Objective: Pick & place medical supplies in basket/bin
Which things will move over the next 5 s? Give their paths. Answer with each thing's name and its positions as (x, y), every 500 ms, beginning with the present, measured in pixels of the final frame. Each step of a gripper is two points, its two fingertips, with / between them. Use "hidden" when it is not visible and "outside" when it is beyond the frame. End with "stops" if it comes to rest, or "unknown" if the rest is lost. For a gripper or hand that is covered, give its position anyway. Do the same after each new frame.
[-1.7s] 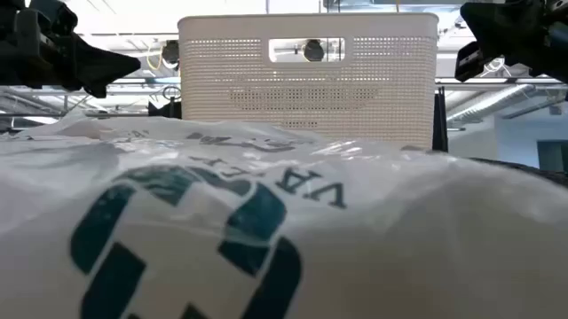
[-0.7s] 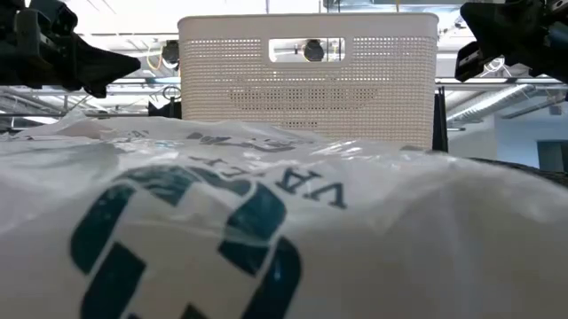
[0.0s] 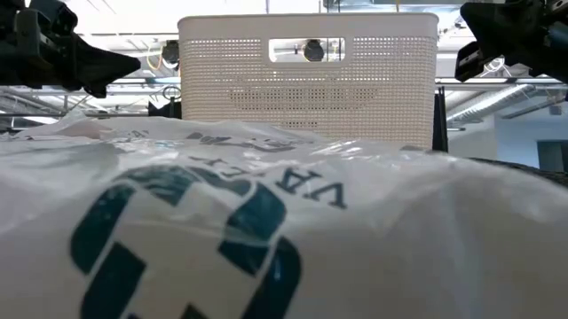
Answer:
robot's left gripper: (139, 64)/(137, 63) (139, 64)/(137, 63) (139, 64)/(137, 63) (139, 64)/(137, 63) (138, 61)/(137, 58) (139, 59)/(138, 57) (143, 73)/(142, 71) stops
robot's right gripper: (452, 42)/(452, 42) (452, 42)/(452, 42) (452, 42)/(452, 42) (452, 42)/(452, 42) (452, 38)/(452, 38) outside outside outside outside/(563, 43) outside outside

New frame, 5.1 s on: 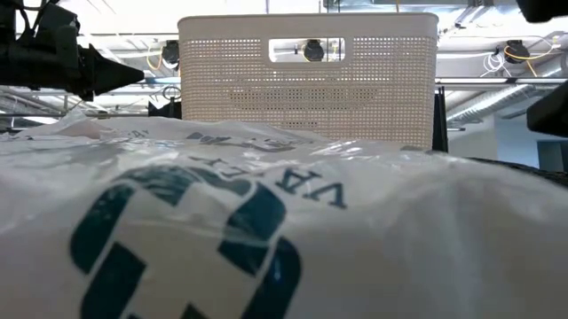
black bandage roll: (506, 195) (506, 195) (501, 196) (498, 197) (497, 197) (497, 197) (497, 197) (501, 196) (518, 191) hidden hidden
robot's left gripper: (142, 76)/(143, 75) (142, 76)/(143, 75) (142, 76)/(143, 75) (142, 76)/(143, 75) (143, 81)/(143, 79) (143, 87)/(143, 86) stops
robot's right gripper: outside outside outside outside outside/(512, 7) outside/(460, 31) outside outside/(542, 190) outside outside/(537, 239) outside

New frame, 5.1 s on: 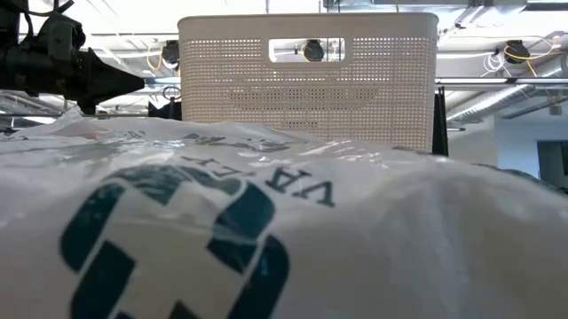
robot's right gripper: outside outside (286, 39)/(285, 44) (291, 149)/(285, 147) (295, 183)/(287, 182) (298, 181)/(290, 180) (315, 107)/(310, 102) outside outside (453, 27)/(453, 28) (462, 33)/(462, 33)

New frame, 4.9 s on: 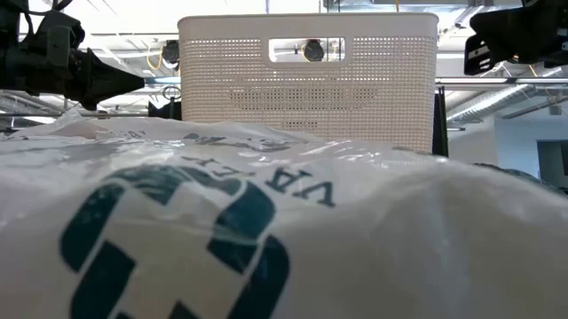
white perforated basket: (308, 116) (308, 116) (308, 116) (308, 116) (313, 116) (319, 117) (324, 117) (324, 117) (324, 117) (321, 117) (317, 117)
robot's left gripper: (143, 85)/(143, 84) (143, 85)/(143, 84) (143, 85)/(143, 83) (142, 83)/(142, 81) (142, 88)/(141, 86) (178, 67)/(176, 65) (193, 16)/(193, 15) outside (152, 53)/(153, 53) (148, 87)/(148, 86) (150, 83)/(150, 82)
robot's right gripper: (463, 35)/(463, 35) (462, 37)/(462, 37) (460, 40)/(460, 40) (455, 44)/(455, 44) (448, 44)/(448, 44) (448, 44)/(448, 44) (448, 44)/(448, 44) (431, 57)/(431, 57) (437, 21)/(437, 21) (436, 82)/(436, 82) (423, 111)/(423, 111)

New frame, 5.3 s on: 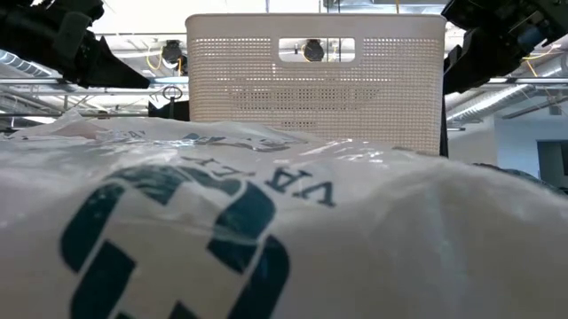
white plastic bag with teal logo: (265, 227) (265, 227) (265, 227) (265, 227) (265, 227) (265, 227) (268, 226) (278, 223) (279, 220) hidden hidden
robot's left gripper: (150, 83)/(150, 82) (149, 84)/(150, 83) (151, 80)/(151, 79) (155, 62)/(155, 61) outside outside (196, 128)/(161, 102) (212, 192)/(197, 188) (196, 187)/(195, 186) outside outside
robot's right gripper: (421, 104)/(421, 104) (443, 66)/(443, 66) (439, 44)/(439, 44) (443, 31)/(443, 31) (443, 29)/(443, 29) (443, 20)/(443, 20) (444, 19)/(444, 19) (446, 14)/(446, 14) stops

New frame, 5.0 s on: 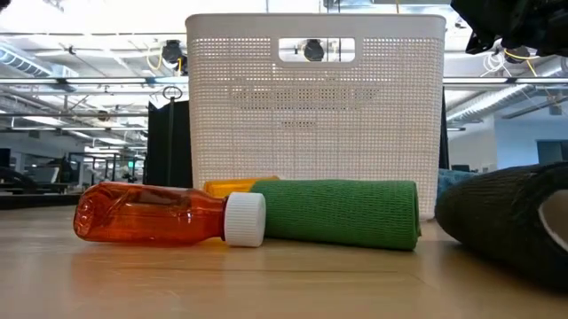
robot's left gripper: outside outside (294, 62)/(294, 62) (296, 130)/(296, 130) (294, 72)/(293, 71) outside (125, 8)/(125, 8) (110, 24)/(109, 24) (123, 37)/(123, 36) (135, 45)/(132, 44) (135, 45)/(132, 44)
robot's right gripper: (446, 14)/(446, 14) (446, 14)/(446, 14) (445, 13)/(445, 13) (444, 21)/(444, 21) (444, 22)/(444, 22) (450, 19)/(450, 19) (458, 22)/(458, 22) (455, 34)/(455, 34) (447, 41)/(447, 41) stops

